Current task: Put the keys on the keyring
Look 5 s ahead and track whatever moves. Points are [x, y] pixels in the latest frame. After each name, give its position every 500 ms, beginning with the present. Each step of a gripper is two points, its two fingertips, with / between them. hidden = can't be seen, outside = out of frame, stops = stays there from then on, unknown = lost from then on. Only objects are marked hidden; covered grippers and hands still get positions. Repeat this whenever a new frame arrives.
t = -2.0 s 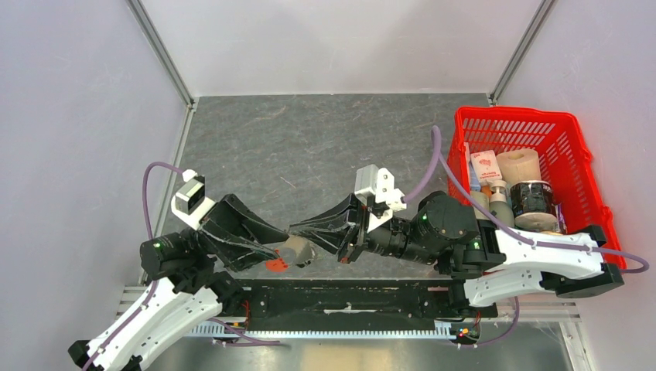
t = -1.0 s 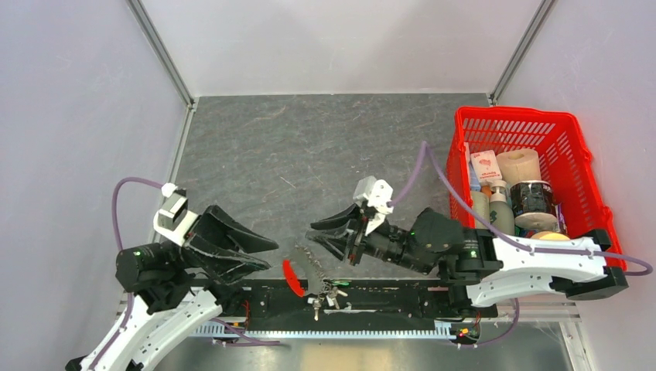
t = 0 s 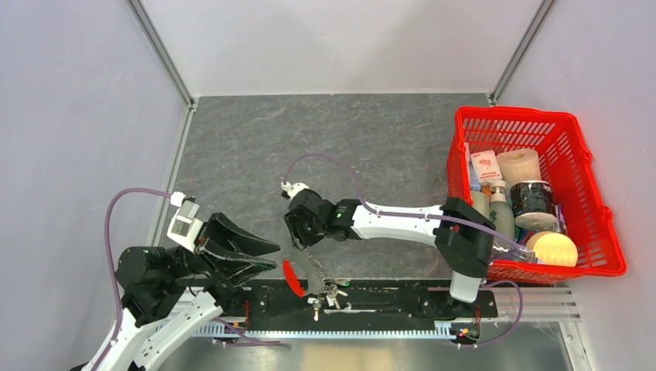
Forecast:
robot's right gripper: [295, 243]/[305, 236] [283, 246]/[292, 240] [282, 250]/[291, 243] [284, 253]/[294, 246] [287, 251]/[297, 245] [289, 248]/[296, 243] [292, 248]/[298, 243] [294, 247]/[297, 244] [299, 242]/[299, 242] [307, 239]/[307, 239] [314, 241]/[314, 241]

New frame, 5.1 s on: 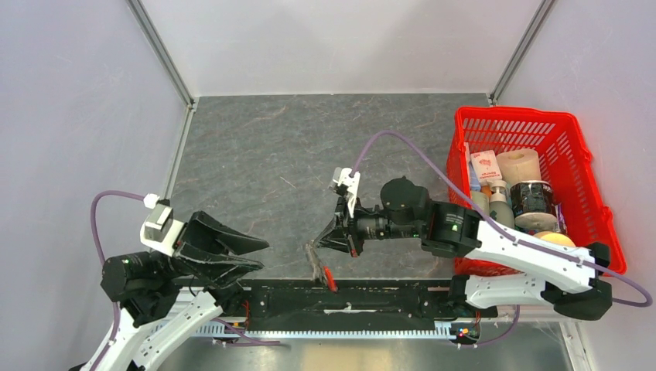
keyring with red handle and keys: [320, 266] [306, 260] [293, 260] [289, 261] [291, 260] [292, 265] [282, 251] [277, 252] [277, 248] [276, 250] [278, 255]
robot's left gripper: [268, 241]/[263, 259] [261, 241]/[254, 260] [267, 237]/[260, 253] [275, 229]/[269, 243] [276, 227]/[270, 240] [276, 226]/[271, 238] [266, 219]/[262, 231] [269, 219]/[266, 230] [265, 222]/[261, 235] stops
robot's right gripper: [314, 243]/[314, 243] [307, 246]/[307, 246] [293, 236]/[293, 236] [285, 235]/[285, 235] [280, 232]/[280, 232] [277, 233]/[277, 233] [278, 230]/[278, 230] [278, 225]/[278, 225] [277, 221]/[277, 221] [273, 224]/[273, 224] [270, 224]/[270, 224]

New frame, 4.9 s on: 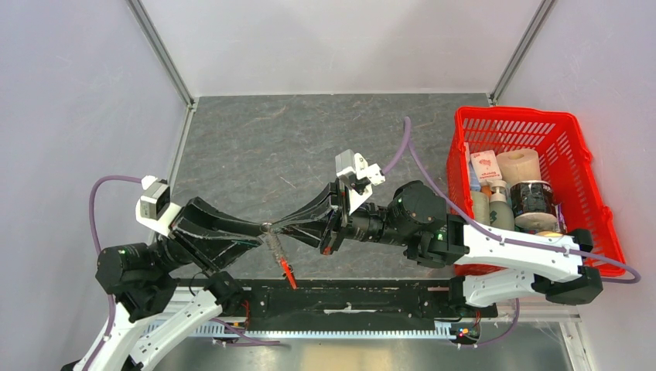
keyring with red handle and keys: [279, 255] [274, 256] [274, 260] [286, 269] [294, 269] [292, 273] [289, 277] [294, 281] [311, 279] [356, 245] [389, 259]
robot's left gripper: [265, 226]/[262, 235] [267, 228]/[267, 228] [270, 231]/[270, 231] [281, 239]/[281, 239] [295, 243]/[295, 243] [292, 248]/[292, 248] [291, 249]/[291, 249] [290, 250]/[290, 250] [280, 238]/[278, 255] [326, 197]/[334, 202] [351, 195]/[362, 197]
robot's right gripper: [270, 224]/[270, 224] [269, 227]/[269, 227] [275, 236]/[276, 226] [299, 241]/[301, 220] [290, 249]/[294, 230] [293, 246]/[295, 236] [291, 251]/[293, 243] [291, 252]/[291, 252] [307, 254]/[307, 254] [360, 229]/[360, 229] [399, 232]/[399, 232]

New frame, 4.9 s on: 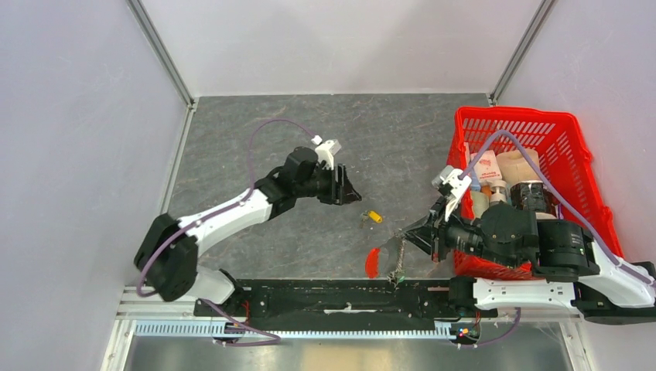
keyring with red handle and keys: [387, 259] [399, 255] [399, 262] [398, 266] [400, 260] [396, 258] [404, 262] [392, 262] [379, 278] [377, 283] [369, 278]
key with yellow tag: [371, 217] [371, 217] [371, 217] [371, 217] [371, 217] [371, 217] [374, 215] [382, 208] [369, 223] [351, 262] [356, 272]
robot's left gripper: [349, 195]/[360, 197] [360, 198]/[373, 200] [359, 200]/[371, 203] [363, 209]/[371, 211] [367, 207]/[372, 209] [369, 208]/[371, 209] [369, 210]/[369, 210] [379, 200]/[379, 200] [359, 213]/[359, 213] [343, 219]/[343, 220] [341, 217]/[341, 217]
robot's right gripper: [398, 232]/[398, 232] [409, 238]/[409, 238] [410, 240]/[410, 240] [410, 241]/[410, 241] [411, 241]/[411, 241] [411, 242]/[411, 242] [411, 243]/[411, 243] [405, 248]/[405, 248] [390, 254]/[390, 254] [381, 258]/[381, 258] [375, 256]/[375, 256]

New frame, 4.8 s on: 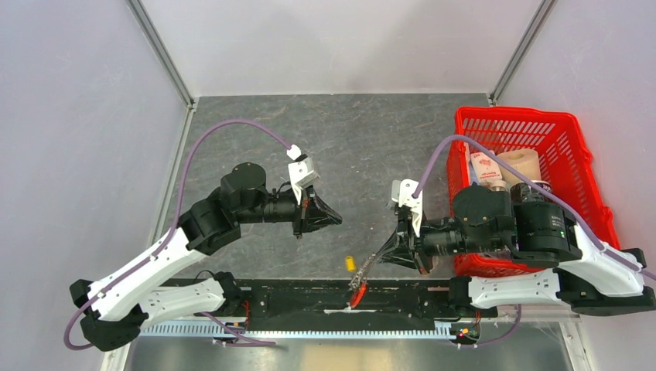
keyring with red handle and keys: [361, 282] [381, 271] [382, 268] [397, 252] [410, 239] [416, 243] [423, 250] [424, 256] [424, 253] [416, 254] [404, 263]
key with yellow tag: [351, 264] [365, 283] [365, 283] [365, 283] [365, 283] hidden hidden hidden hidden hidden [364, 258]
robot's left gripper: [341, 220]/[341, 220] [339, 231]/[341, 234] [345, 254]/[351, 258] [339, 270]/[361, 278] [353, 271]/[378, 275] [348, 281]/[373, 283] [350, 281]/[375, 282] [352, 282]/[369, 282] [357, 281]/[357, 281] [353, 275]/[353, 275] [353, 253]/[353, 253]
robot's right gripper: [374, 258]/[374, 258] [388, 251]/[388, 251] [392, 253]/[392, 253] [418, 233]/[418, 233] [424, 220]/[424, 220] [434, 221]/[434, 221] [441, 225]/[441, 225] [443, 229]/[443, 229] [439, 233]/[439, 233] [431, 233]/[431, 233] [419, 237]/[419, 237]

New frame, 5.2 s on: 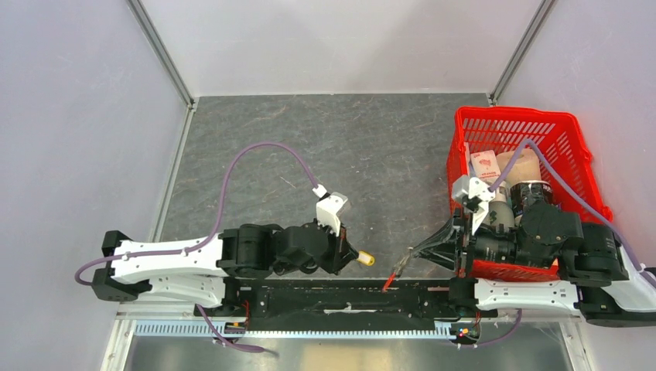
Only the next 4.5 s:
keyring with red handle and keys: [399, 267] [383, 279] [379, 278] [378, 286] [381, 287] [385, 277] [376, 277] [374, 284] stops
key with yellow tag: [364, 258] [357, 242] hidden hidden [338, 234] [338, 234] [339, 234] [339, 234] [339, 234] [345, 235]
robot's left gripper: [356, 252]/[356, 252] [348, 238]/[348, 238] [332, 228]/[332, 228] [327, 216]/[350, 227] [325, 214]/[341, 219] [328, 224]/[338, 226] [331, 223]/[338, 224] [332, 223]/[336, 224] [335, 226]/[335, 226] [338, 221]/[338, 221]
robot's right gripper: [408, 252]/[408, 252] [386, 263]/[386, 263] [388, 262]/[388, 262] [392, 262]/[392, 262] [391, 263]/[391, 263] [387, 264]/[387, 264] stops

